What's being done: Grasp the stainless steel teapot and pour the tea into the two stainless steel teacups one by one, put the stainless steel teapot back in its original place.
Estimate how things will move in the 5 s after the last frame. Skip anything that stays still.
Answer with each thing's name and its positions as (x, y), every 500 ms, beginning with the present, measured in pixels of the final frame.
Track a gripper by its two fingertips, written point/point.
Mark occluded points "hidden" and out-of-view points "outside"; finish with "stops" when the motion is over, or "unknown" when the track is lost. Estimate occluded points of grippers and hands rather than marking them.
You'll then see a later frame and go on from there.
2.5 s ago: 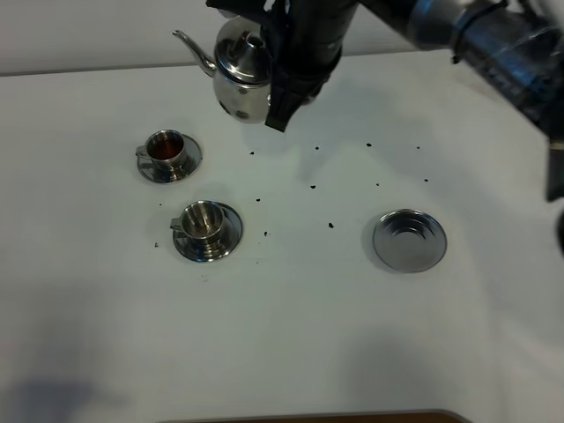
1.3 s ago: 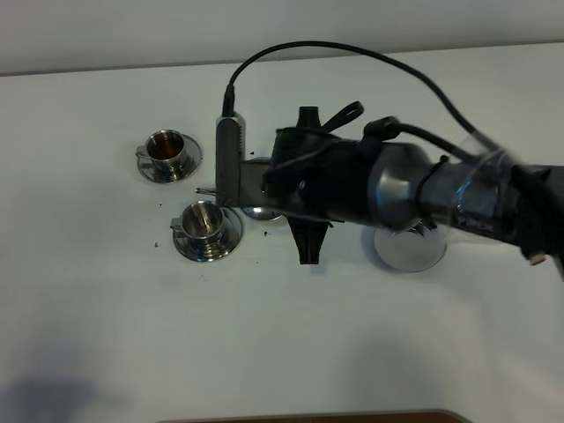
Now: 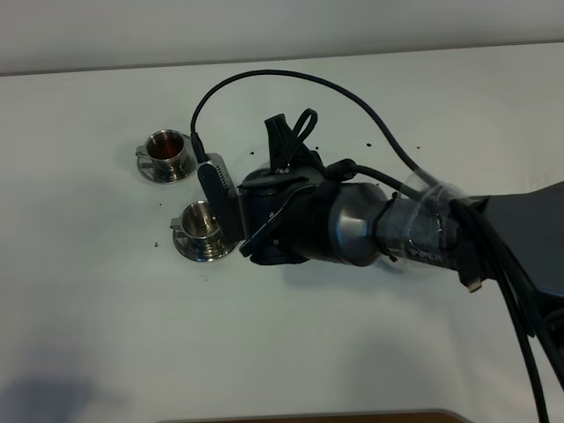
stainless steel teapot: (266, 189) (260, 177) (254, 167) (249, 161) (247, 152) (246, 143) (244, 138) (242, 133) (239, 130) (239, 130) (249, 145)
black robot gripper: (299, 179)/(294, 169) (291, 164)/(285, 155) (282, 151)/(275, 143) (276, 142)/(268, 135) (275, 132)/(266, 125) (274, 119)/(265, 112) (271, 112)/(261, 106) (267, 105)/(258, 100) (265, 101)/(255, 96) (265, 102)/(255, 96) (279, 123)/(270, 116)

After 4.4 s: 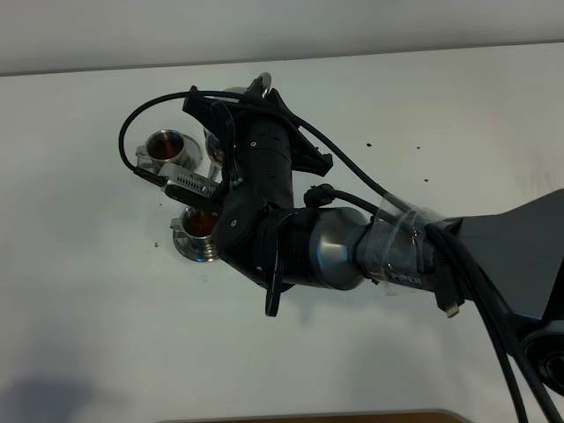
stainless steel teapot: (238, 129) (247, 143) (265, 157) (277, 181) (247, 226) (258, 235) (325, 225) (390, 211) (408, 211) (411, 214) (413, 217)
black robot gripper: (264, 100)/(254, 94) (276, 120)/(267, 113) (298, 144)/(292, 135) (317, 186)/(317, 176) (287, 241)/(291, 230) (298, 253)/(302, 243) (363, 251)/(370, 242) (421, 245)/(429, 237) (433, 246)/(442, 239) (435, 250)/(443, 243) (435, 252)/(444, 246)

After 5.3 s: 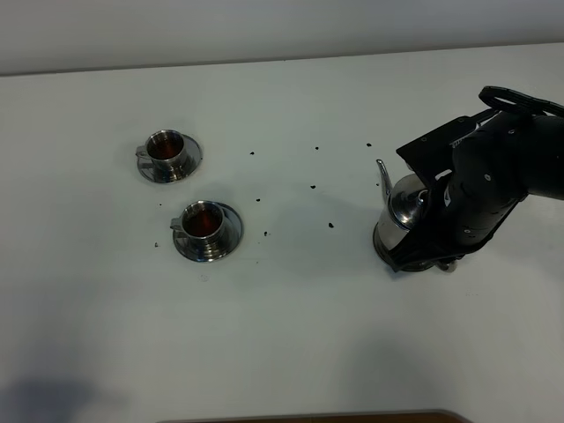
black robot gripper: (435, 252)/(444, 246) (431, 255)/(448, 244) (428, 267)/(464, 244) (462, 290)/(510, 263) outside outside outside outside outside outside outside

